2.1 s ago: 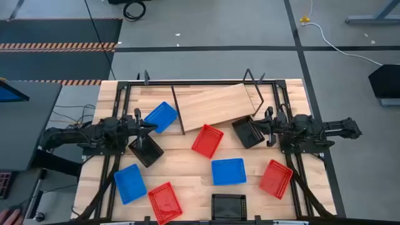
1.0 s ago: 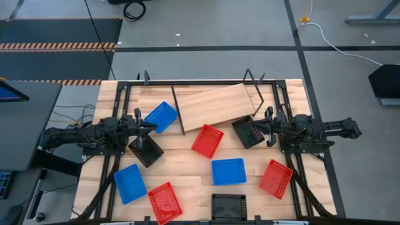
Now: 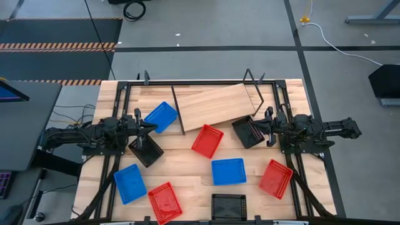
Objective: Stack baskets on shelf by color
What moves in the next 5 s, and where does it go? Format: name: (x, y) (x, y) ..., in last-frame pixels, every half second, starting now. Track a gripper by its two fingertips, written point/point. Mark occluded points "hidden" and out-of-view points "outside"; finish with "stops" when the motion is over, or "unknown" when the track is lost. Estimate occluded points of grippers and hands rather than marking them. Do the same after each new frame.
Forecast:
robot's left gripper: (158, 126)/(158, 127) (155, 121)/(155, 122) (170, 121)/(170, 122) (188, 94)/(187, 94) (179, 76)/(178, 77) (185, 84)/(184, 85) (188, 110)/(188, 116) (187, 106)/(186, 113) (180, 106)/(180, 112) (180, 107)/(180, 114) (177, 102)/(179, 107)
robot's right gripper: (251, 122)/(251, 122) (251, 122)/(251, 122) (251, 122)/(251, 122) (269, 111)/(269, 110) (255, 106)/(255, 106) (230, 131)/(230, 131) (217, 142)/(217, 142) (220, 123)/(220, 122) (248, 131)/(252, 126) (261, 149)/(262, 139) (256, 149)/(254, 140)

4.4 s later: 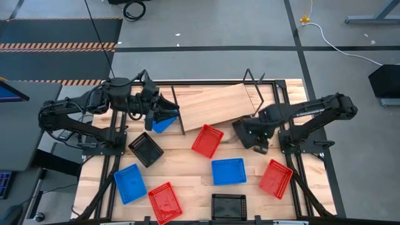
black plastic basket: (248, 132) (248, 132) (247, 131) (246, 131) (248, 128) (234, 109) (235, 102) (235, 100) stops
robot's left gripper: (180, 107)/(180, 114) (177, 103)/(179, 108) (176, 99)/(179, 103) (176, 99)/(179, 103) (176, 100)/(179, 104) (176, 102)/(179, 106) (176, 112)/(178, 116) (176, 112)/(178, 117) (176, 112)/(178, 117) (176, 112)/(178, 117) (176, 130)/(176, 138)
robot's right gripper: (259, 146)/(261, 137) (260, 148)/(257, 139) (252, 152)/(250, 143) (250, 150)/(249, 143) (248, 143)/(248, 143) (235, 125)/(235, 125) (237, 115)/(237, 115) (237, 115)/(236, 112) (244, 112)/(243, 108) (229, 113)/(230, 109) (223, 132)/(225, 128)

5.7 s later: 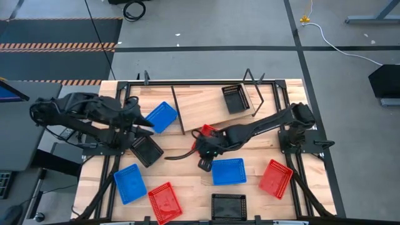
red plastic basket: (208, 141) (208, 141) (208, 142) (207, 140) (205, 118) (212, 108) (211, 105) stops
robot's left gripper: (154, 126)/(154, 134) (144, 122)/(146, 129) (148, 123)/(150, 131) (149, 123)/(151, 131) (150, 122)/(153, 129) (151, 125)/(155, 130) (155, 130)/(159, 135) (150, 127)/(154, 133) (144, 115)/(148, 122) (142, 120)/(141, 130) (151, 120)/(148, 129)
robot's right gripper: (200, 157)/(201, 152) (198, 156)/(200, 148) (204, 157)/(205, 153) (208, 158)/(208, 157) (210, 133)/(210, 132) (217, 118)/(217, 118) (214, 117)/(214, 116) (215, 117)/(214, 115) (216, 116)/(215, 110) (222, 109)/(223, 104) (226, 117)/(228, 112)

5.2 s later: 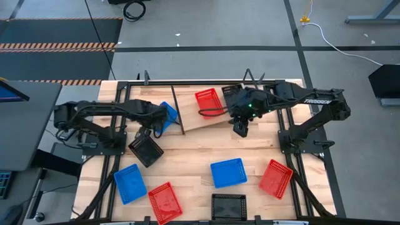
blue plastic basket: (161, 117) (161, 117) (165, 112) (170, 109) (157, 113) (161, 103) (185, 81) (192, 94) (193, 103) (192, 107) (192, 109)
robot's left gripper: (154, 122)/(150, 130) (155, 127)/(153, 131) (157, 123)/(157, 124) (170, 120)/(170, 121) (159, 123)/(159, 123) (151, 115)/(152, 115) (186, 88)/(186, 89) (197, 108)/(197, 109) (196, 113)/(196, 113) (195, 119)/(196, 119) (196, 117)/(197, 121)
robot's right gripper: (229, 123)/(231, 118) (233, 130)/(235, 124) (234, 128)/(235, 122) (233, 125)/(235, 119) (233, 125)/(235, 119) (233, 123)/(235, 117) (238, 114)/(241, 109) (256, 104)/(259, 100) stops

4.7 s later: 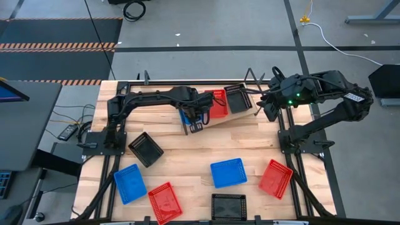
red plastic basket: (276, 179) (276, 179) (276, 179) (276, 179) (276, 179) (276, 179) (276, 178) (276, 178) (276, 177) (272, 168) (256, 137)
robot's left gripper: (196, 119)/(196, 119) (196, 115)/(197, 121) (210, 100)/(212, 106) (207, 106)/(208, 112) (203, 128)/(205, 135) (202, 132)/(203, 138) (201, 136)/(202, 142) (204, 135)/(206, 141) (218, 143)/(220, 149) (219, 143)/(221, 149) (213, 114)/(216, 120)
robot's right gripper: (257, 105)/(260, 100) (257, 105)/(260, 101) (260, 110)/(263, 105) (252, 133)/(254, 129) (257, 155)/(258, 150) (266, 174)/(268, 170) (275, 195)/(277, 190) (271, 196)/(273, 190) (270, 195)/(272, 187) (272, 185)/(273, 185) (252, 153)/(252, 153)

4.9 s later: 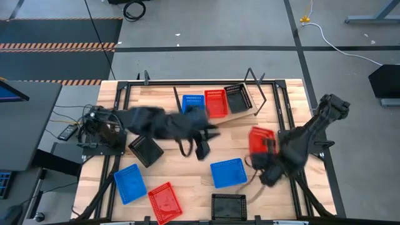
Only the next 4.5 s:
red plastic basket: (262, 145) (231, 107) (216, 100) (217, 99) (217, 98) (217, 101) stops
robot's left gripper: (218, 125)/(220, 131) (192, 97)/(194, 103) (188, 100)/(191, 105) (194, 88)/(196, 93) (194, 85)/(196, 90) (194, 84)/(197, 89) (190, 93)/(192, 98) (164, 125)/(167, 129) (165, 156)/(166, 162) (201, 167)/(200, 173)
robot's right gripper: (258, 162)/(258, 162) (226, 124)/(226, 124) (213, 116)/(213, 116) (214, 112)/(214, 111) (214, 111)/(214, 109) (214, 114)/(215, 107) (219, 118)/(220, 111) (221, 108)/(224, 101) (237, 119)/(241, 113) (242, 140)/(248, 137)

